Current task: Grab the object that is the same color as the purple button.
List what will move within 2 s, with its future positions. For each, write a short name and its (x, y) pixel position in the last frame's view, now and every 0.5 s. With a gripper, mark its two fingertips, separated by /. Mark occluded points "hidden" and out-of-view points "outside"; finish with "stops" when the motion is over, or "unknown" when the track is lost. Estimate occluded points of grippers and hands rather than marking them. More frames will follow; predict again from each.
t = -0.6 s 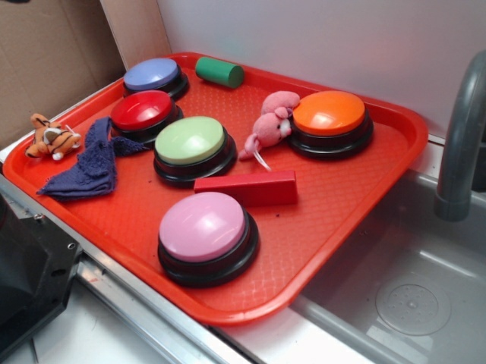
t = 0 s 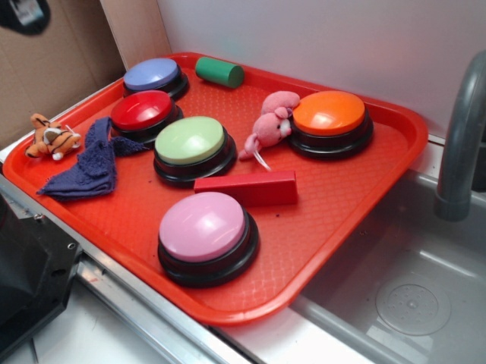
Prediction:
robot's right gripper: outside/(38, 24) (52, 82)/(97, 97) (67, 128)/(110, 140) (84, 154)/(125, 166) (92, 160)/(123, 167)

